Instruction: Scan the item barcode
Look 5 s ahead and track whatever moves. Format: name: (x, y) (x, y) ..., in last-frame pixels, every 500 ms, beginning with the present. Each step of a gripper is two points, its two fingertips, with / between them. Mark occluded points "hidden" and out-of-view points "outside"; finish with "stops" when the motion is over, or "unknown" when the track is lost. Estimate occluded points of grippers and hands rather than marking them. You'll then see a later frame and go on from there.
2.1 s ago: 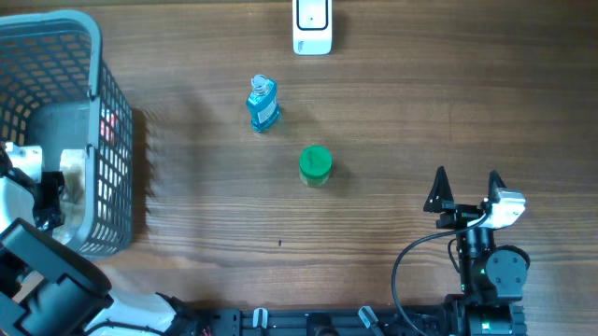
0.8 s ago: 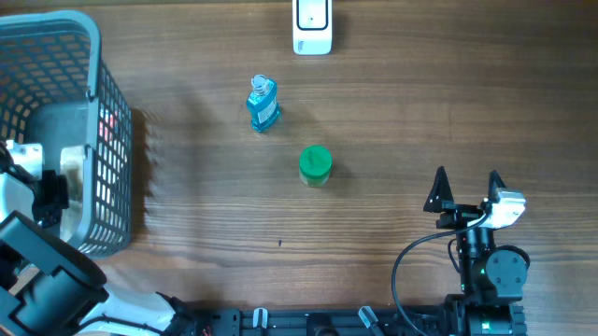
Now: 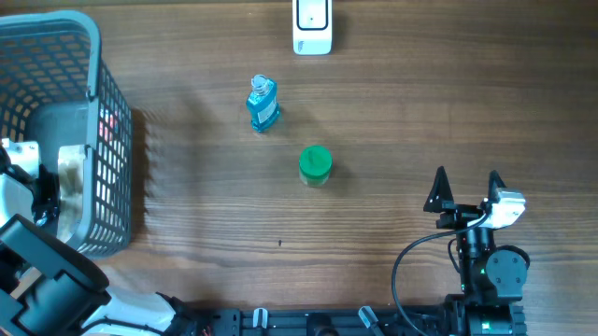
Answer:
black and red packet: (47, 205) (51, 193) (54, 181) (51, 185) (50, 185) (50, 186) (50, 186) (49, 185) (48, 184) (44, 178) (41, 175)
robot's left gripper: (36, 199)/(36, 199) (39, 178)/(39, 178) outside outside/(31, 126) (12, 175)/(61, 164) (17, 183)/(56, 179) (19, 181)/(56, 180) (29, 184)/(60, 183) (37, 182)/(53, 182) (34, 180)/(47, 179) (33, 173)/(33, 173)

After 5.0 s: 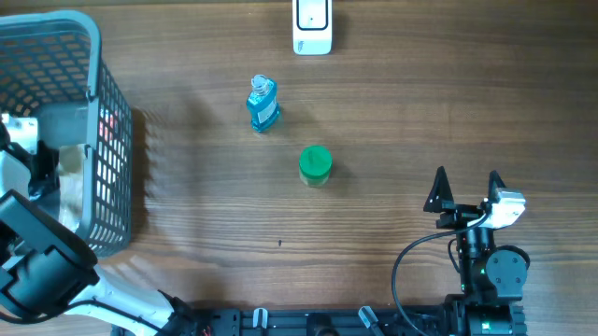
black and red packet: (41, 175) (34, 162) (9, 117) (50, 133) (58, 136) (58, 136) (59, 136) stops
robot's left gripper: (33, 173)/(34, 173) (34, 169)/(35, 169) outside (18, 97)/(18, 96) (10, 135)/(51, 102) (45, 145)/(43, 97) (55, 155)/(35, 111) (63, 172)/(44, 132) (55, 162)/(47, 146) (59, 169)/(42, 132) (45, 116)/(45, 116)

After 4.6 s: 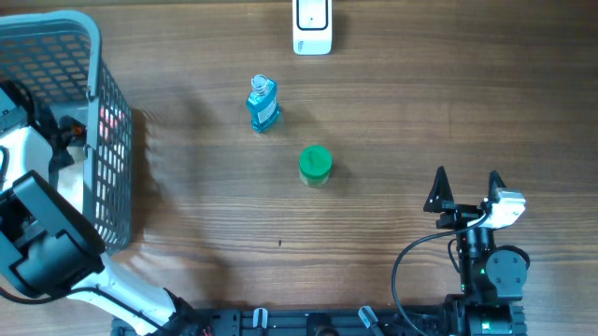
white and brown pouch: (72, 196) (72, 196) (72, 196) (72, 196) (72, 196) (73, 196) (75, 197) (78, 196) (82, 195) stops
black and red packet: (62, 136) (65, 137) (67, 139) (67, 142) (67, 146) (67, 147) hidden hidden hidden hidden (77, 156)
robot's left gripper: (57, 160)/(40, 121) (44, 116)/(44, 116) (57, 128)/(57, 128) (61, 140)/(54, 117) (36, 148)/(33, 99) (75, 191)/(98, 148) (59, 184)/(106, 164) (59, 173)/(109, 178) (80, 205)/(124, 216) (84, 203)/(127, 214) (96, 203)/(97, 203)

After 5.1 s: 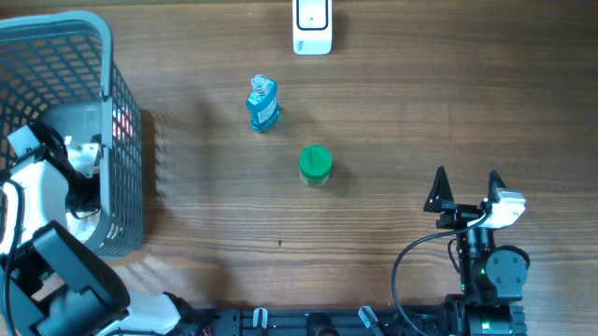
white and brown pouch: (83, 194) (72, 177) (60, 110) (71, 66) (155, 88) (225, 119) (262, 162) (256, 188) (259, 196) (275, 197) (273, 205)
robot's left gripper: (96, 203)/(96, 203) (67, 172)/(67, 172) (49, 99)/(49, 98) (67, 58)/(67, 58) (183, 98)/(183, 98) (241, 125)/(241, 125) (267, 173)/(267, 173) (259, 187)/(259, 187) (253, 196)/(253, 196) (275, 191)/(277, 191) (254, 190)/(286, 188)

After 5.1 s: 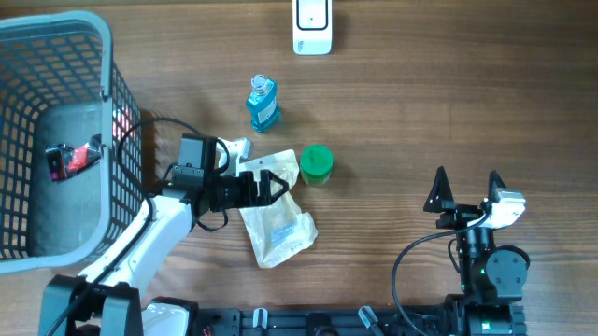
robot's left gripper: (254, 190)/(285, 187) (243, 119)/(280, 120) (27, 80)/(65, 34) (33, 144)/(43, 91) (78, 169)/(73, 130) (89, 178)/(83, 146) (89, 173)/(86, 158) (90, 174)/(88, 164) (77, 165)/(75, 156) (68, 173)/(65, 157) (73, 190)/(70, 167)

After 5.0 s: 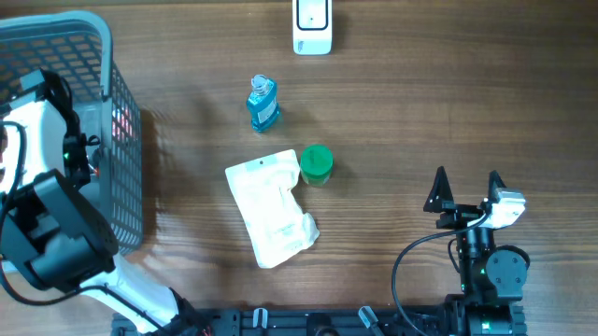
black and red packet: (76, 164) (76, 164) (76, 164) (75, 168) (69, 180) (65, 169) (64, 135) (73, 100) (140, 87) (234, 112) (276, 148)
robot's left gripper: (73, 190)/(70, 167) (70, 180)/(72, 153) (75, 173)/(79, 147) (83, 174)/(84, 165) (71, 188)/(71, 188) (74, 189)/(74, 189) (63, 138)/(63, 138) (62, 105)/(62, 105) (135, 96)/(135, 96) (240, 100)/(240, 100) (268, 153)/(268, 153)

